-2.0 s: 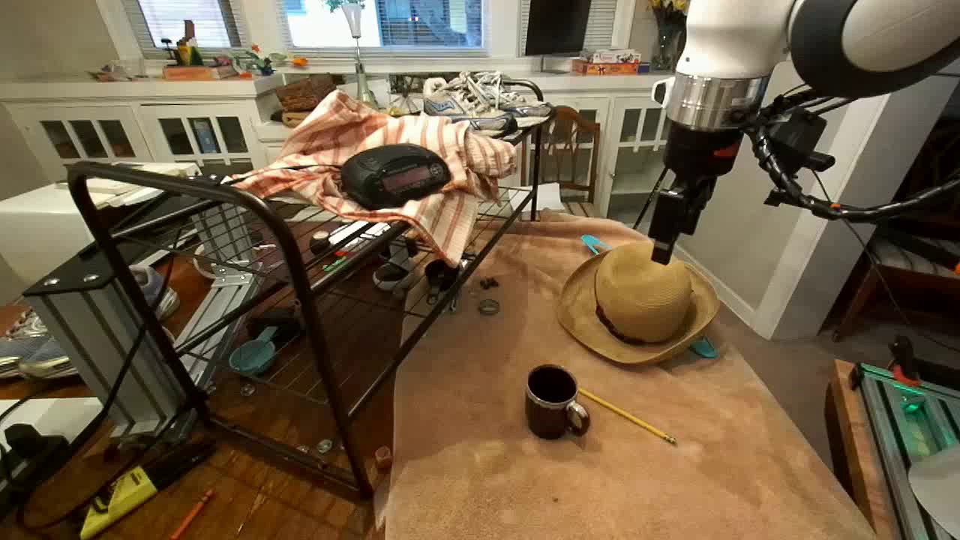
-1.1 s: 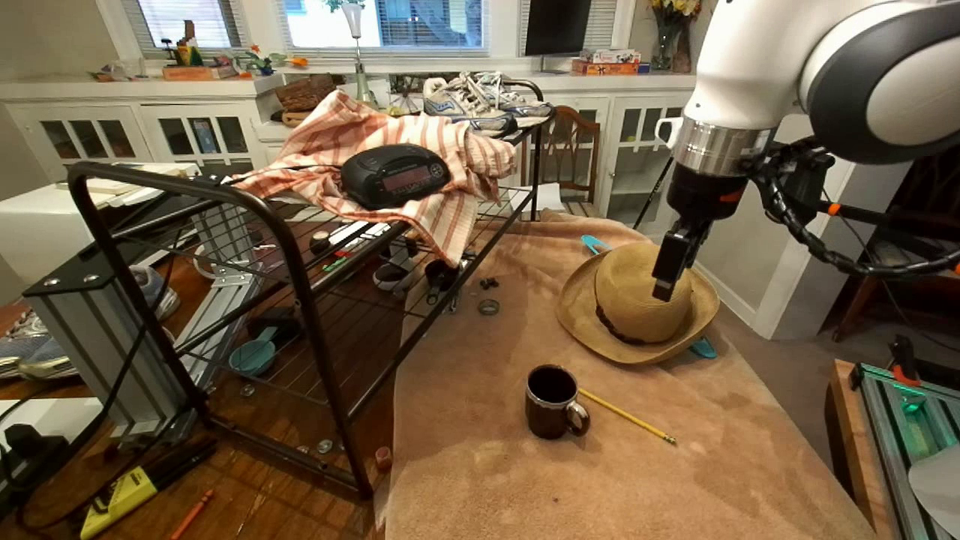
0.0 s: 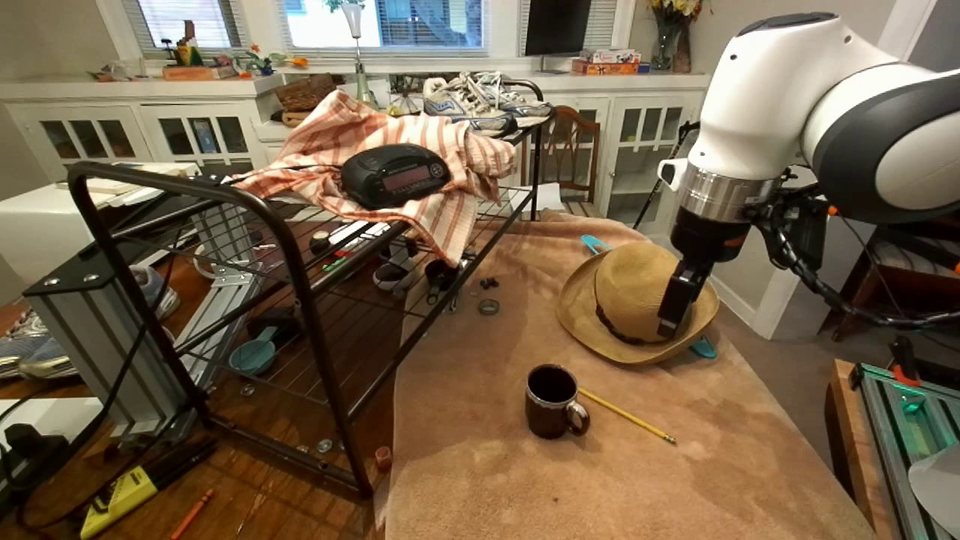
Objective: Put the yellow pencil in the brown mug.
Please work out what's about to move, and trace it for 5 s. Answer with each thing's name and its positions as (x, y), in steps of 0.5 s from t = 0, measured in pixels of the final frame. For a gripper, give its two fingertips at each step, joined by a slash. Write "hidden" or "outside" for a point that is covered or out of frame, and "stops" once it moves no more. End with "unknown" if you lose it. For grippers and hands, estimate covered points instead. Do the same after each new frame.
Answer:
yellow pencil: (627, 415) (627, 415) (627, 415) (627, 415) (627, 415) (627, 415) (627, 415) (627, 415) (627, 415) (626, 414) (610, 378)
gripper: (685, 300)/(667, 335) (677, 348)/(656, 383) (669, 395)/(646, 430) (647, 402)/(624, 436) (645, 399)/(622, 433) (631, 392)/(611, 427) (618, 395)/(600, 426) (609, 396)/(595, 419) (603, 398)/(594, 414) (598, 402)/(596, 406) (586, 367)/(584, 369)

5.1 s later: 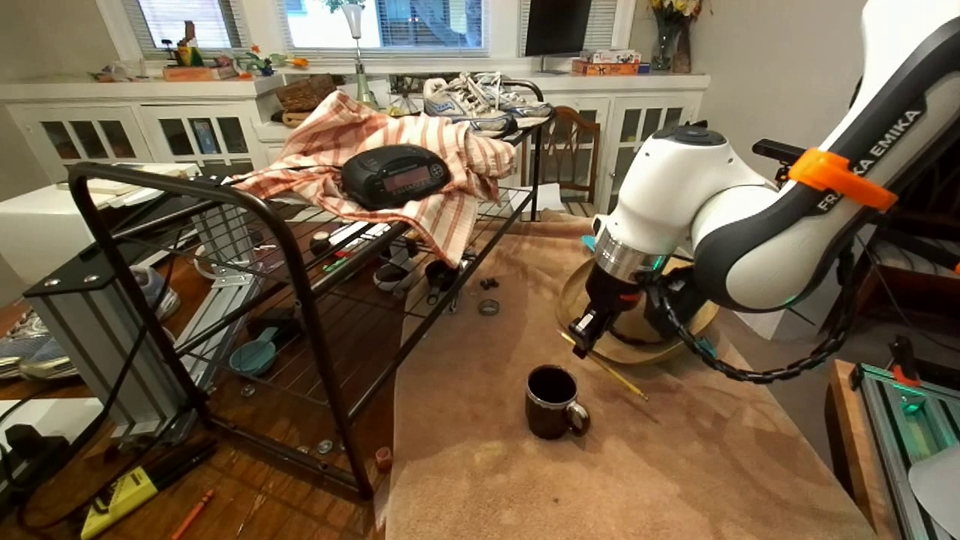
yellow pencil: (605, 366) (589, 341) (576, 319) (564, 316) (559, 350) (557, 371) (553, 367) (549, 350) (545, 318) (545, 327) (545, 335)
gripper: (582, 352)/(579, 355) (568, 326)/(565, 328) (555, 303)/(552, 304) (550, 293)/(547, 294) (544, 328)/(541, 329) (543, 366)/(540, 367) (540, 359)/(537, 360) (531, 317)/(527, 317) (533, 294)/(530, 294) (534, 308)/(531, 308) (533, 313)/(529, 313)

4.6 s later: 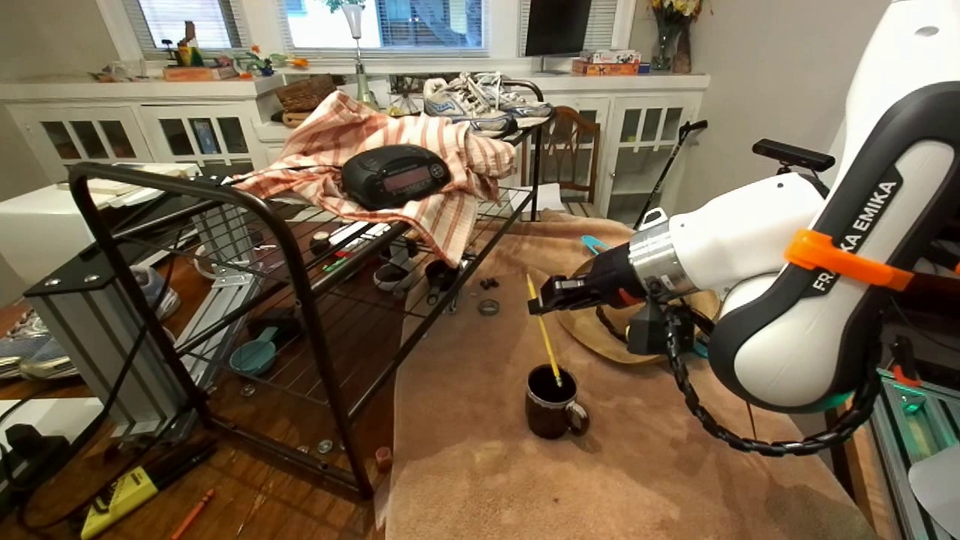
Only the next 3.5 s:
yellow pencil: (545, 330) (545, 337) (545, 343) (547, 351) (552, 355) (537, 381) stops
gripper: (534, 311)/(530, 310) (533, 313)/(530, 313) (534, 324)/(531, 324) (533, 332)/(530, 332) (540, 328)/(520, 330) (556, 297)/(520, 298) (600, 299)/(562, 310) (641, 335)/(612, 365)

